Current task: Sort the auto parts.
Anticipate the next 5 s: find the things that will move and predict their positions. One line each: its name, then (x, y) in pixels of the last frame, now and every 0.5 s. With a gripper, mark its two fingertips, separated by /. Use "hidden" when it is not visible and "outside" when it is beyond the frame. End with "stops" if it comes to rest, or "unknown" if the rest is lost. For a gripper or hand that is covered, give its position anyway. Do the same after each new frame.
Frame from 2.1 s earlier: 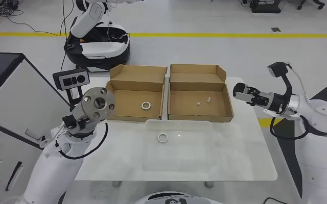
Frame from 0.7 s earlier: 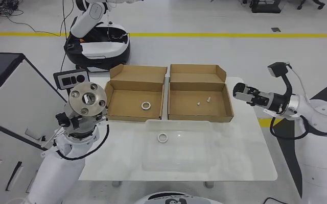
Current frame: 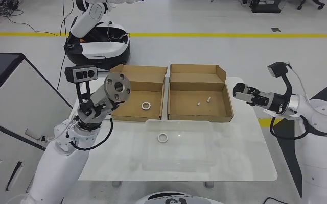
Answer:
metal flange with bolt holes: (117, 88) (133, 75) (146, 73) (151, 74) (146, 75) (142, 83) (138, 88) (134, 95) (130, 100) (129, 103) (129, 104)
robot's left gripper: (122, 84)/(112, 87) (140, 76)/(135, 77) (153, 74)/(152, 75) (150, 70)/(150, 69) (145, 76)/(147, 75) (140, 83)/(143, 83) (136, 88)/(140, 88) (132, 95)/(136, 96) (127, 99)/(130, 100) (127, 101)/(130, 103) (123, 98)/(134, 104)

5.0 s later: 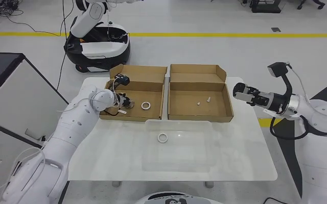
robot's left gripper: (123, 98)/(134, 104) (122, 85)/(143, 96) (123, 86)/(145, 97) (129, 94)/(150, 110) (148, 101)/(166, 125) (159, 106)/(170, 136) (172, 115)/(174, 149) (171, 129)/(169, 144) (166, 133)/(165, 144) (165, 133)/(165, 142) (164, 133)/(164, 141)

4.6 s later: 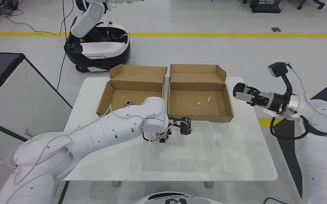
silver metal ring: hidden (162, 138) (162, 138) (163, 139) (166, 148) stops
robot's left gripper: (165, 133)/(165, 141) (164, 134)/(164, 141) (164, 133)/(164, 143) (166, 132)/(165, 147) (166, 132)/(165, 146) (167, 136)/(165, 150) stops

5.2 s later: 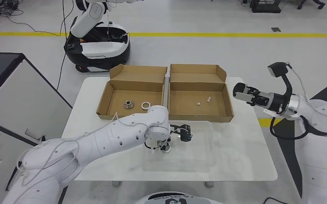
silver metal ring: (166, 148) (165, 144) (170, 140) (169, 138) (176, 134) (174, 127) (161, 122) (146, 126) (136, 127) (136, 127) (131, 125)
robot's left gripper: (164, 140)/(164, 149) (164, 141)/(164, 141) (169, 136)/(169, 136) (169, 133)/(169, 134) (182, 133)/(182, 133) (177, 123)/(177, 123) (167, 114)/(167, 114) (152, 120)/(152, 121) (149, 120)/(148, 120) stops

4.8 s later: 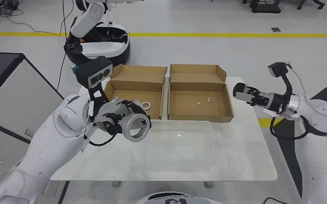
silver metal ring: (136, 127) (122, 120) (109, 113) (99, 107) (106, 109) (112, 110) (116, 113) (120, 116) (129, 110) (138, 104) (146, 98)
robot's left gripper: (149, 120)/(148, 120) (149, 120)/(148, 120) (129, 106)/(128, 107) (128, 101)/(127, 102) (145, 108)/(144, 109) (128, 103)/(127, 104) (146, 112)/(146, 113) (135, 109)/(134, 110) (135, 108)/(135, 109) (135, 109)/(135, 109) (161, 93)/(161, 93)

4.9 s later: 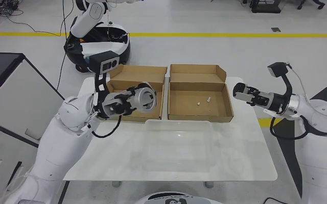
silver metal ring: (145, 100) (151, 89) (158, 78) (158, 80) (146, 84) (134, 87) (125, 92) (118, 98) stops
robot's left gripper: (155, 96)/(155, 96) (172, 83)/(172, 83) (161, 73)/(161, 73) (156, 75)/(157, 75) (147, 86)/(147, 86) (127, 88)/(127, 88) (117, 95)/(117, 95) (113, 101)/(113, 100) (113, 103)/(114, 103) (103, 106)/(121, 99) (102, 102)/(126, 91)

